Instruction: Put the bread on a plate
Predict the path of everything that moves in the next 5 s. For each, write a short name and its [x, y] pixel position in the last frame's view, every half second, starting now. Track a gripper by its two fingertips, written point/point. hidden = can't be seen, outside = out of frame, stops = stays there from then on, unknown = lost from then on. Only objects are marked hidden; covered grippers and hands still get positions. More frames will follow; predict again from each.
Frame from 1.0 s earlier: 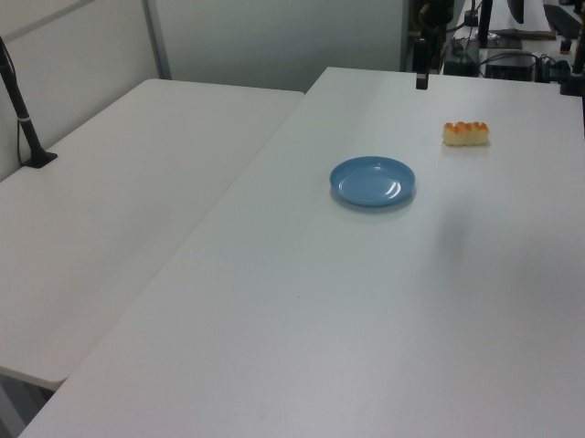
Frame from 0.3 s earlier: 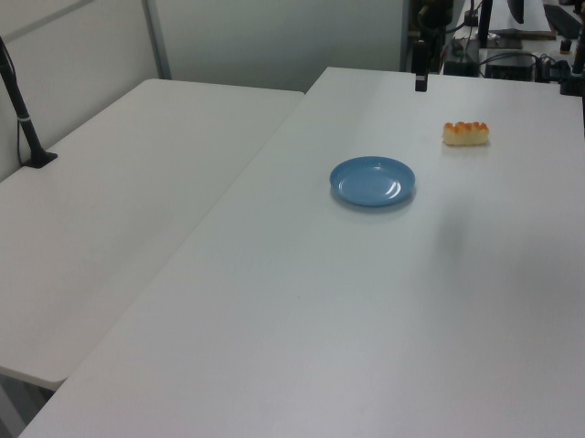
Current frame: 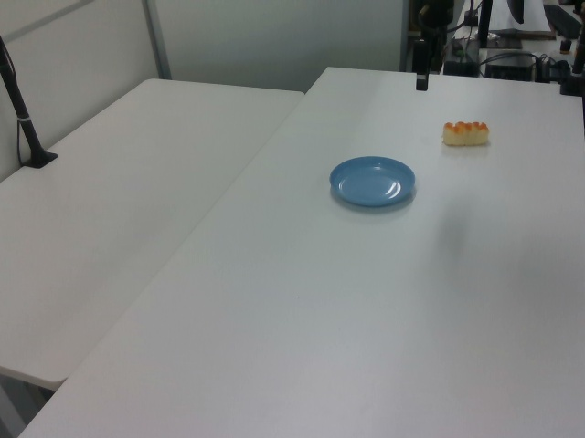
golden bread roll: [466, 134] [466, 134] [466, 134] [466, 134] [466, 134] [466, 135] [465, 135] [458, 124] [421, 114] [388, 121] [383, 135]
gripper: [433, 73]/[422, 91] [453, 70]/[441, 87] [462, 73]/[450, 90] [470, 83]/[463, 101] [470, 112]/[467, 132] [468, 130]/[467, 150] [466, 138]/[465, 147] [462, 130]/[462, 138] [423, 117]/[421, 124] [390, 127]/[385, 135] [384, 142]/[379, 150]

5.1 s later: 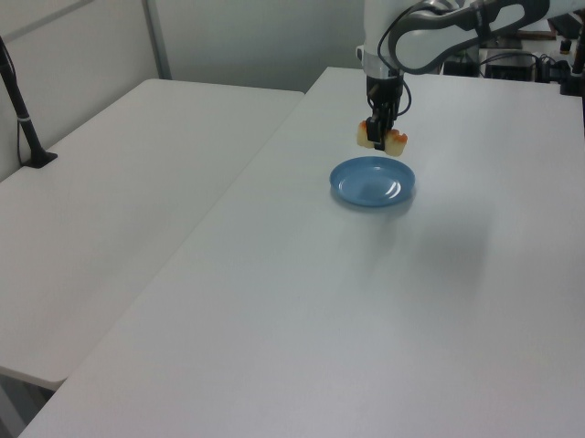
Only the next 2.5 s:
golden bread roll: [382, 138] [382, 164] [377, 179] stops
gripper: [385, 145]/[379, 153] [386, 170]/[379, 180] [386, 176]/[375, 191] [383, 168]/[366, 188] [394, 124]/[375, 144] [418, 81]/[402, 99]

